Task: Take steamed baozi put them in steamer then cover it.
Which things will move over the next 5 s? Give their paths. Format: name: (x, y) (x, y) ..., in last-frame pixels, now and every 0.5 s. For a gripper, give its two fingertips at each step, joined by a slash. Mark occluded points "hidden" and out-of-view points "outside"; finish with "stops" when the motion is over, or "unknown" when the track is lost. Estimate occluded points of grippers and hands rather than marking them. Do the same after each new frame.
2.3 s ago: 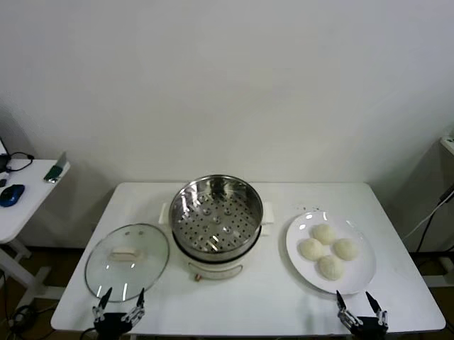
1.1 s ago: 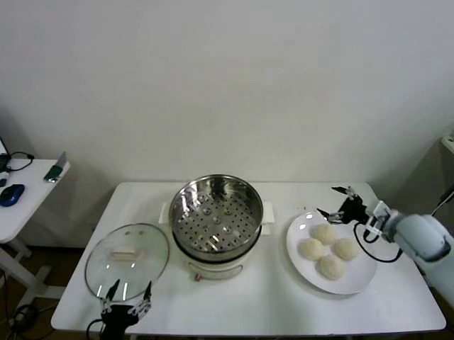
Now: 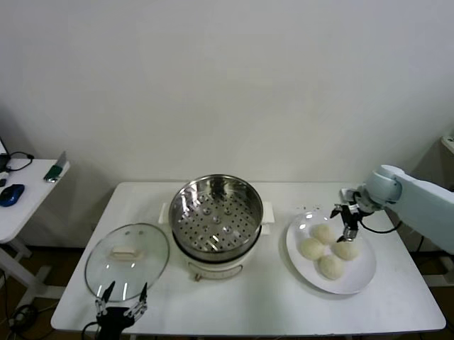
white steamed baozi: (323, 234) (322, 228) (321, 221) (319, 215) (287, 167) (234, 186) (221, 198) (215, 200) stops
robot's right gripper: (332, 221)/(338, 244) (327, 223)/(331, 246) (326, 224)/(329, 242) (316, 196)/(322, 215) (269, 156)/(283, 176) (224, 183)/(246, 193) (213, 192)/(234, 198) (208, 196)/(228, 201) (212, 183)/(237, 192) (291, 187)/(308, 210) (320, 226)/(328, 253)

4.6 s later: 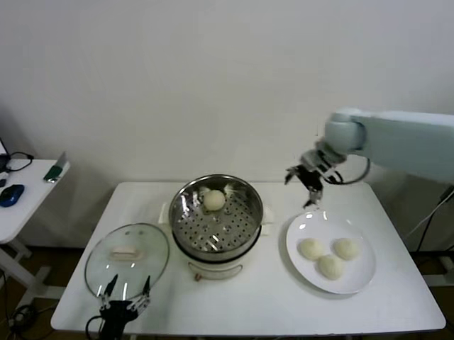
white steamed baozi: (311, 249) (311, 249) (311, 249) (311, 249) (311, 247) (310, 241) (299, 203) (239, 183) (209, 204) (196, 214) (194, 217)
robot's right gripper: (303, 196)/(317, 220) (322, 230)/(328, 256) (321, 236)/(325, 261) (314, 236)/(316, 260) (314, 239)/(316, 259) (313, 233)/(314, 250) (294, 187)/(297, 205) (232, 177)/(235, 196) (202, 198)/(204, 216) (196, 207)/(198, 225) (199, 200)/(202, 225)

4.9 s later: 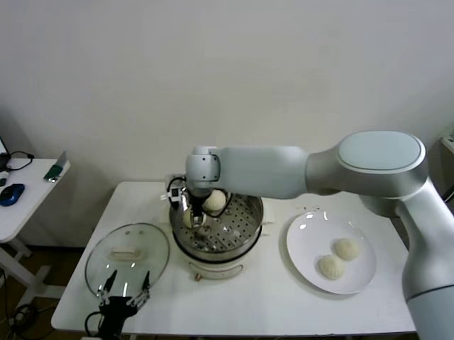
white steamed baozi: (331, 267) (331, 267) (331, 267) (331, 267) (331, 266) (330, 265) (326, 254) (295, 221) (250, 197) (219, 228) (214, 239)
robot's right gripper: (196, 203)/(199, 227) (243, 186)/(250, 212) (321, 218)/(330, 245) (338, 246)/(346, 273) (337, 254)/(343, 281) (333, 255)/(338, 279) (329, 250)/(334, 271) (298, 194)/(310, 214) (234, 190)/(257, 203) (210, 225)/(234, 231) (206, 237)/(229, 242)

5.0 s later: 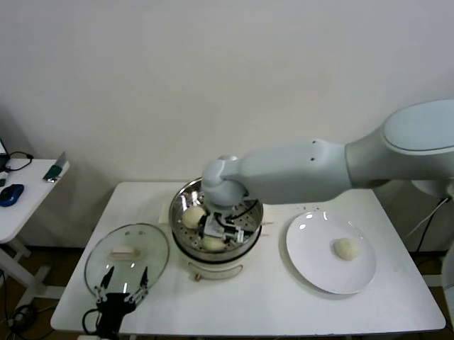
white steamed baozi: (345, 249) (345, 249) (345, 249) (345, 249) (345, 249) (345, 248) (344, 242) (326, 211) (278, 181) (242, 197) (238, 214)
robot's right gripper: (206, 237)/(229, 242) (210, 224)/(238, 233) (286, 184)/(306, 205) (343, 216)/(354, 241) (353, 234)/(362, 259) (348, 237)/(355, 261) (347, 239)/(352, 258) (332, 201)/(337, 220) (271, 166)/(276, 187) (241, 192)/(246, 212) (242, 206)/(246, 226)

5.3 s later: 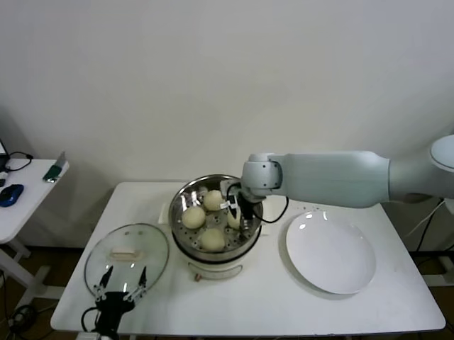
robot's left gripper: (114, 264)/(146, 265) (115, 262)/(147, 263) (120, 258)/(151, 259) (119, 250)/(151, 253) (105, 244)/(138, 249) (92, 235)/(118, 247) (105, 247)/(118, 260) (112, 247)/(121, 261) (115, 237)/(124, 250) (117, 239)/(122, 247) (119, 244)/(120, 245)
robot's right gripper: (240, 205)/(245, 229) (240, 187)/(241, 213) (263, 145)/(249, 167) (325, 151)/(302, 164) (357, 224)/(331, 231) (358, 254)/(329, 258) (353, 262)/(325, 264) (355, 269)/(326, 270) (357, 274)/(328, 274) (356, 275)/(326, 275) (352, 276)/(323, 276)

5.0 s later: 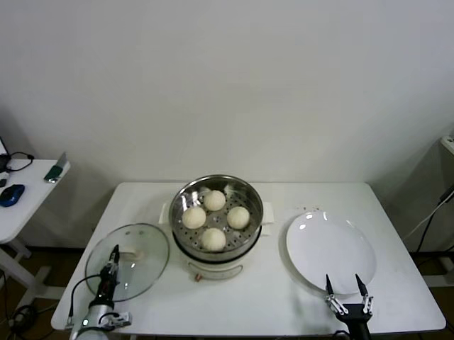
glass lid with cream handle: (127, 263) (121, 259) (106, 232) (122, 212) (159, 208) (180, 210) (197, 212) (213, 214) stops
robot's left gripper: (119, 244)/(120, 245) (113, 240)/(114, 241) (96, 213)/(97, 214) (103, 187)/(104, 189) (145, 183)/(146, 185) (190, 184)/(190, 186) (210, 186)/(211, 188) (212, 189)/(213, 191) (209, 190)/(209, 191) (208, 188)/(211, 196) (198, 186)/(211, 207)

